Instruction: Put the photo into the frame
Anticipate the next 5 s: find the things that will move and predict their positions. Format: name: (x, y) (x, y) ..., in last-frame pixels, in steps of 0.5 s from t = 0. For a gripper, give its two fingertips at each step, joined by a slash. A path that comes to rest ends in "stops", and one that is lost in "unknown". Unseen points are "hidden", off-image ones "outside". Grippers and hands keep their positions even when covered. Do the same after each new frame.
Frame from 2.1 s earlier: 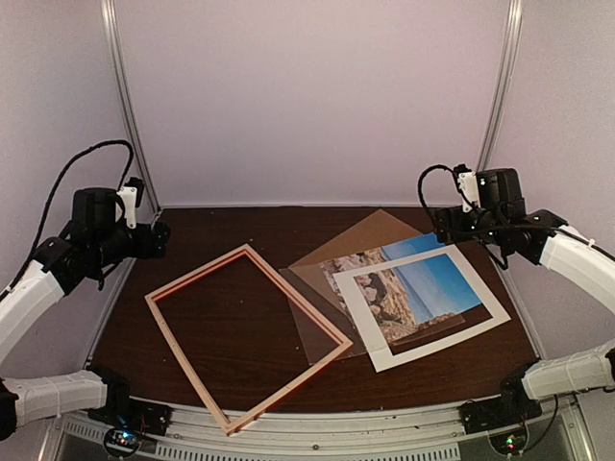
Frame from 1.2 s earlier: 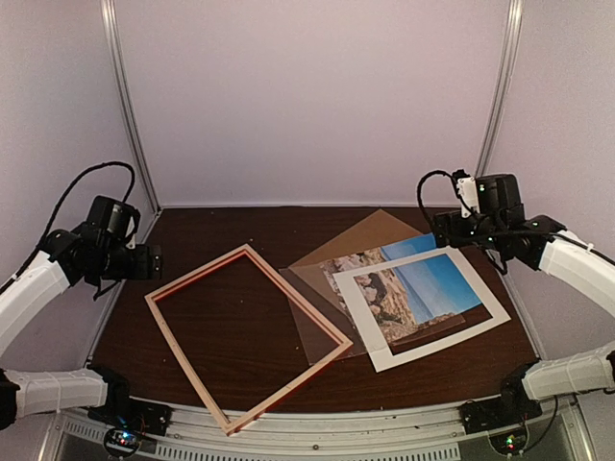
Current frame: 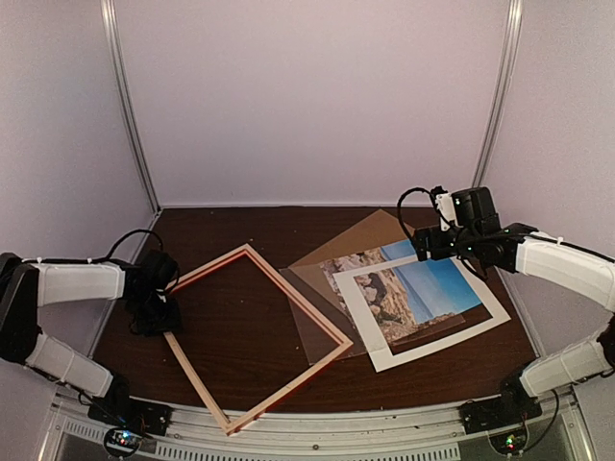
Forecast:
wooden picture frame: (246, 333) (247, 330) (237, 315) (230, 302) stops
clear plastic sheet: (365, 301) (375, 306) (377, 304) (379, 303) (379, 303) (379, 303) (379, 303) (379, 303) (379, 303) (379, 310) (377, 316)
robot's left gripper: (161, 332)/(178, 328) (174, 299)/(179, 298) (179, 268)/(184, 268) (182, 265)/(191, 267) (177, 258)/(199, 260) (236, 233)/(264, 237) (291, 244)/(316, 250) (306, 262)/(329, 268) (306, 269)/(326, 274) (309, 282)/(321, 284) (312, 293)/(319, 292)
robot's right gripper: (412, 241)/(447, 234) (411, 241)/(446, 234) (410, 246)/(445, 239) (410, 256)/(445, 249) (406, 269)/(440, 262) (422, 278)/(457, 276) (453, 297)/(485, 307) (451, 302)/(481, 314) (448, 300)/(476, 312) (445, 296)/(469, 307) (442, 294)/(465, 304)

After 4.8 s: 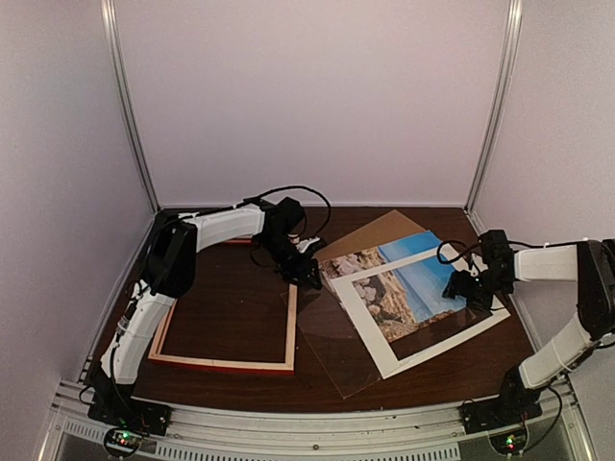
clear plastic sheet: (378, 314) (376, 320) (373, 321) (355, 319) (345, 321) (335, 324) (325, 326) (324, 327) (326, 327) (324, 322) (307, 300)
white mat border: (419, 306) (418, 306) (416, 308) (414, 307) (411, 305) (407, 302) (404, 299) stops
robot's left gripper: (310, 290)/(320, 289) (316, 293)/(319, 293) (315, 294)/(315, 294) (296, 288)/(296, 288) (267, 294)/(267, 294) (254, 320)/(261, 319) (255, 314)/(271, 309) (269, 313)/(280, 308) (275, 315)/(282, 311) (281, 313)/(281, 312) (273, 269)/(273, 269)
robot's right gripper: (443, 294)/(466, 304) (441, 294)/(464, 303) (443, 286)/(469, 297) (437, 284)/(463, 295) (403, 300)/(429, 307) (378, 297)/(404, 301) (377, 296)/(402, 299) (377, 297)/(402, 299) (377, 297)/(402, 299) (378, 297)/(403, 299) (392, 261)/(419, 261)

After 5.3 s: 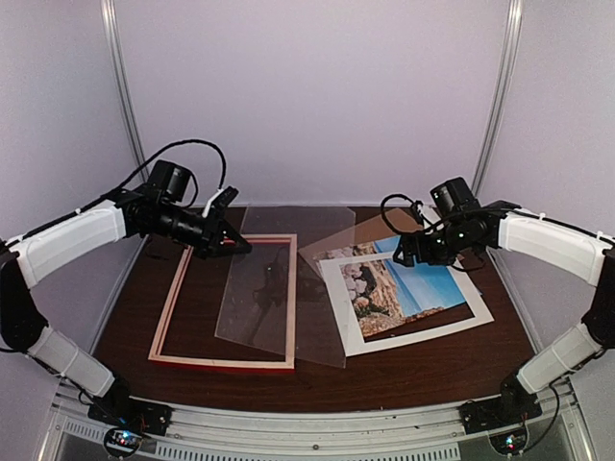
wooden picture frame: (230, 302) (230, 302) (230, 302) (233, 303) (249, 309) (275, 318) (293, 296) stops
clear plastic sheet: (288, 280) (226, 206) (180, 183) (189, 187) (213, 195) (232, 208) (254, 217) (272, 223) (296, 238) (311, 273) (310, 288)
white mat border: (404, 299) (404, 299) (404, 299) (404, 299) (406, 297) (420, 289) (440, 293) stops
coastal landscape photo: (389, 281) (389, 281) (389, 281) (389, 281) (392, 281) (409, 278) (430, 280) stops
brown backing board: (381, 264) (381, 264) (381, 264) (381, 264) (383, 264) (394, 263) (417, 268) stops
robot's left gripper: (249, 249)/(249, 249) (181, 192)/(181, 192) (151, 185)/(151, 185) (154, 185)/(154, 185) (176, 195)/(176, 195) (192, 204)/(192, 204) (212, 209)/(212, 209) (230, 212)/(230, 212) (262, 213)/(262, 213) (268, 265)/(268, 265) (260, 279)/(260, 279)
robot's right gripper: (393, 259)/(421, 259) (342, 281)/(370, 277) (284, 300)/(309, 293) (288, 306)/(304, 301) (309, 304)/(319, 301) (335, 302)/(343, 301) (354, 297)/(361, 297) (351, 284)/(368, 286) (406, 260)/(427, 263) (413, 267)/(434, 269) (411, 273)/(431, 273)

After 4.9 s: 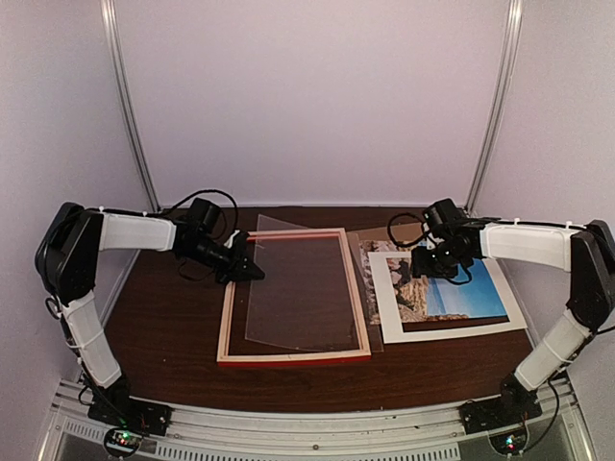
clear plastic sheet: (311, 287) (305, 289) (299, 291) stops
robot's left gripper: (263, 277)/(263, 277) (254, 284)/(254, 284) (250, 286)/(250, 286) (249, 284)/(249, 284) (248, 280)/(248, 280) (248, 280)/(248, 280) (247, 281)/(247, 281) stops
robot's right gripper: (412, 270)/(432, 271) (407, 275)/(428, 275) (390, 280)/(420, 279) (374, 280)/(406, 277) (371, 284)/(403, 281) stops

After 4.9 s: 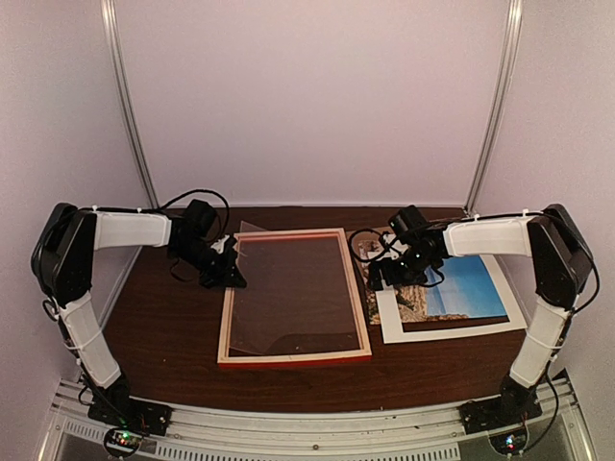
wooden picture frame: (293, 297) (293, 297) (294, 297) (297, 298) (298, 298) (298, 298) (298, 298) (289, 300) (276, 302) stops
clear plastic sheet: (297, 291) (296, 290) (297, 292) (298, 293) (299, 295) (298, 296) (298, 297) (289, 298) (277, 300) stops
robot's left gripper: (244, 285)/(244, 285) (244, 284)/(244, 284) (244, 286)/(244, 286) (244, 290)/(248, 288) (240, 296)/(253, 290) (235, 301)/(252, 294) (227, 300)/(245, 295) (218, 298)/(238, 296) (206, 287)/(229, 286) (201, 273)/(233, 272) (208, 275)/(239, 274)
robot's right gripper: (369, 286)/(400, 282) (368, 287)/(400, 283) (365, 284)/(396, 280) (349, 288)/(381, 282) (342, 295)/(373, 288) (338, 297)/(368, 290) (336, 299)/(366, 292) (332, 304)/(361, 296) (318, 313)/(349, 303) (376, 295)/(411, 285) (386, 321)/(413, 318)

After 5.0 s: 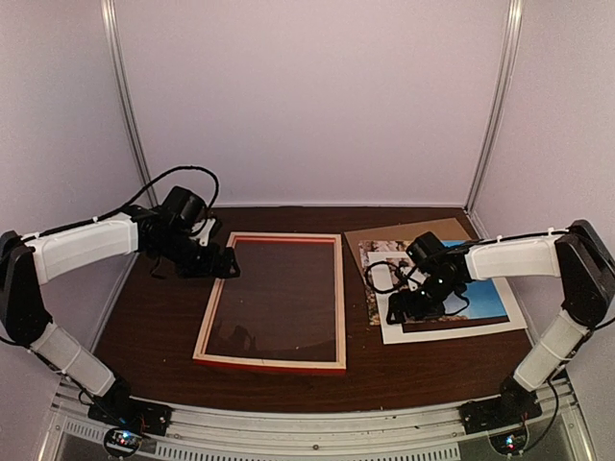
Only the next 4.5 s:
white mat border: (444, 295) (443, 295) (440, 294) (435, 293) (430, 292) (420, 289) (415, 284) (419, 276) (372, 266) (331, 296)
robot's left gripper: (208, 274)/(239, 274) (211, 276)/(242, 275) (212, 277)/(243, 276) (213, 278)/(244, 277) (213, 279)/(245, 277) (214, 280)/(245, 279) (214, 280)/(245, 279) (213, 279)/(245, 278) (207, 260)/(239, 262) (203, 255)/(233, 254)
robot's right gripper: (388, 322)/(415, 318) (382, 320)/(401, 321) (385, 320)/(402, 323) (377, 313)/(390, 319) (371, 308)/(378, 315) (361, 306)/(367, 312) (353, 306)/(358, 311) (365, 302)/(366, 303) (349, 298)/(349, 298) (321, 360)/(321, 359)

